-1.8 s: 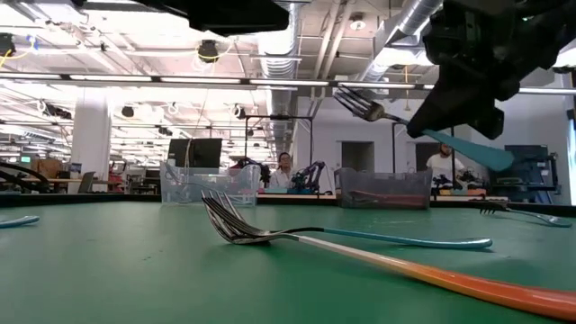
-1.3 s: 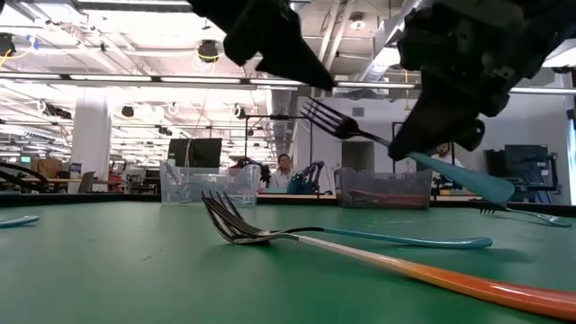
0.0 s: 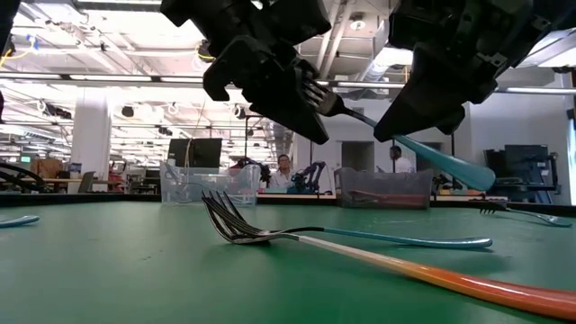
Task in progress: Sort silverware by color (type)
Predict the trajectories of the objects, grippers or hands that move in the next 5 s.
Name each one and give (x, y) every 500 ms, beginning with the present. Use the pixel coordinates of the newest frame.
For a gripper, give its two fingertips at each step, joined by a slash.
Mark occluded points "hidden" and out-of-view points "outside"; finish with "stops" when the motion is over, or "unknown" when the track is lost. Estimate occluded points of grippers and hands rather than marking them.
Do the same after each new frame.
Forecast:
teal-handled fork: (401, 140) (394, 141) (397, 148) (402, 153) (396, 168) (350, 167) (281, 155) (222, 158) (209, 187) stops
robot's left gripper: (324, 141)/(324, 141) (319, 144)/(319, 144) (332, 133)/(330, 135) (333, 132)/(330, 134) (331, 134)/(331, 134) (304, 133)/(304, 133) (219, 110)/(219, 110) (179, 140)/(179, 140) (167, 163)/(170, 166) (172, 111)/(175, 108) (174, 98)/(170, 89)
robot's right gripper: (380, 132)/(380, 135) (374, 135)/(374, 136) (379, 142)/(379, 143) (386, 152)/(386, 153) (386, 151)/(386, 153) (380, 138)/(386, 147) (407, 126)/(411, 136) (387, 132)/(395, 140) (379, 136)/(388, 141) (364, 115)/(372, 124) (346, 138)/(340, 154)

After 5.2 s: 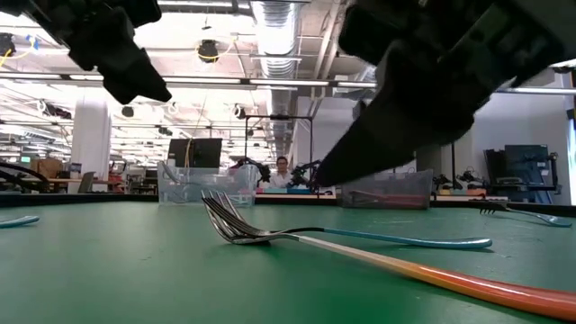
teal-handled fork: (347, 232) (347, 232) (392, 154) (384, 121) (355, 114) (334, 99) (333, 95) (329, 94) (291, 108) (230, 131) (215, 165)
robot's left gripper: (169, 97)/(165, 88) (162, 116)/(157, 108) (181, 122)/(177, 116) (207, 122)/(206, 119) (237, 54)/(233, 50) (291, 63)/(286, 76) (295, 88)/(294, 93) (287, 103)/(286, 106) (265, 133)/(265, 133) (214, 128)/(214, 128) (190, 157)/(190, 157)
robot's right gripper: (331, 167)/(324, 179) (316, 243)/(317, 238) (350, 159)/(350, 159) (410, 108)/(410, 108) (325, 128)/(326, 128) (300, 98)/(301, 99) (300, 94)/(300, 95) (299, 92)/(299, 94) (294, 80)/(297, 89) (329, 106)/(332, 110) (355, 125)/(359, 126)

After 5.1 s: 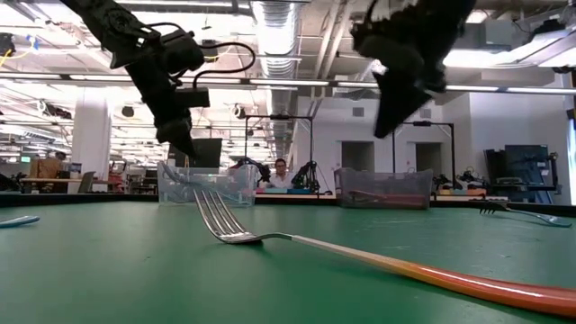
teal-handled fork: (211, 175) (209, 184) stops
teal-handled fork: (524, 213) (524, 213) (524, 213) (466, 196) (400, 169) (395, 155) (374, 171) (358, 157) (264, 129) (215, 153) (211, 178)
robot's left gripper: (193, 155)/(193, 157) (210, 156)/(213, 156) (233, 134)/(232, 134) (245, 134)/(246, 133) (280, 125)/(280, 126) (324, 116)/(325, 118) (313, 153)/(311, 155) (301, 155)/(300, 155) (229, 119)/(229, 119) (181, 139)/(181, 139) (181, 150)/(183, 151)
robot's right gripper: (375, 137)/(379, 137) (461, 141)/(470, 135) (509, 224)/(532, 216) (464, 214)/(464, 214) (381, 163)/(382, 164) (382, 151)/(383, 152) (361, 168)/(362, 169) (348, 156)/(351, 159) (351, 133)/(360, 142) (360, 141)/(368, 150) (355, 136)/(364, 145)

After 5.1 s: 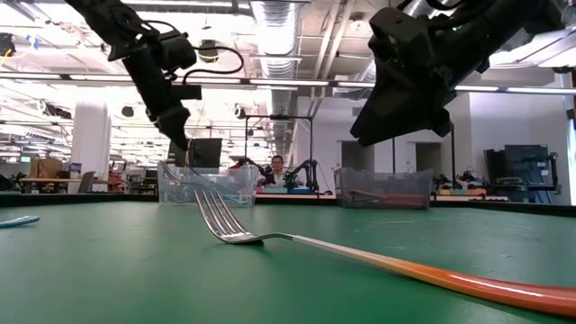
teal-handled fork: hidden hidden hidden hidden hidden (131, 69) (190, 6) (186, 4) (223, 35) (281, 83) (290, 92)
robot's left gripper: (183, 149)/(185, 151) (190, 121)/(192, 118) (51, 140)/(38, 126) outside outside (164, 50)/(164, 49) outside outside outside outside (258, 5)/outside
robot's right gripper: (354, 134)/(362, 144) (356, 133)/(364, 143) (368, 124)/(375, 135) (361, 127)/(368, 137) (357, 124)/(364, 135) (308, 36)/(314, 55) outside outside outside (267, 72)/(267, 73) (273, 80)/(273, 81)

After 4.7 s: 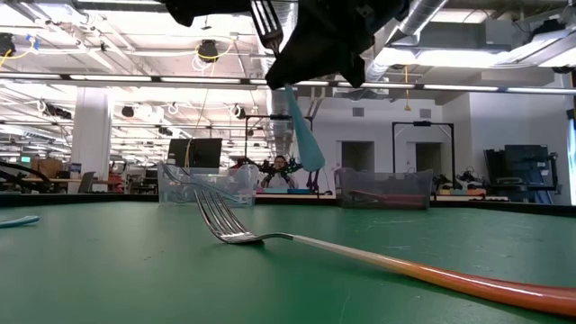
teal-handled fork: (290, 93) (290, 92) (274, 110) (233, 143) (202, 132) (188, 140) (196, 170) (203, 184) stops
robot's left gripper: (250, 8)/outside (258, 5)/outside (251, 39)/(251, 39) (206, 94)/(206, 94) (159, 92)/(159, 92) (157, 109)/(157, 109) (173, 128)/(174, 128) (193, 137)/(200, 134) (161, 127)/(156, 118) outside outside
robot's right gripper: (271, 79)/(272, 80) (272, 81)/(273, 83) (268, 77)/(275, 85) (286, 77)/(302, 89) (299, 90)/(314, 96) (318, 129)/(333, 128) (324, 142)/(339, 141) (325, 145)/(339, 145) (303, 140)/(315, 147) (307, 130)/(319, 141) (305, 129)/(317, 140)

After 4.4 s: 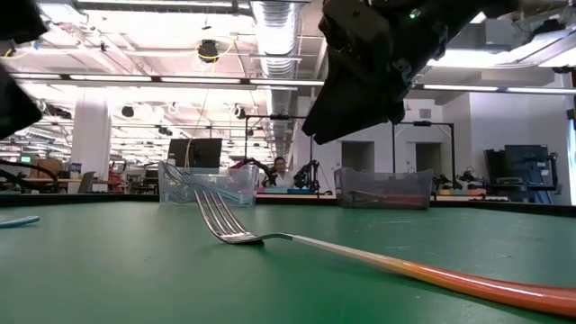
teal-handled fork: (13, 222) (13, 222) (12, 222) (11, 221) (14, 222) (65, 171) (146, 121) (228, 94) (253, 90) (265, 93) (284, 103)
robot's left gripper: outside outside outside outside outside outside (156, 125)/(156, 125) (233, 93)/(233, 93) (256, 92)/(256, 92) (258, 86)/(257, 90) (263, 86)/(256, 100)
robot's right gripper: (306, 131)/(319, 141) (305, 130)/(318, 140) (303, 131)/(316, 141) (304, 131)/(316, 141) (305, 132)/(317, 142) (295, 113)/(307, 125) (259, 50)/(270, 73) (255, 61)/(264, 85) (273, 94)/(280, 108) (280, 109)/(280, 110) (307, 117)/(307, 117)

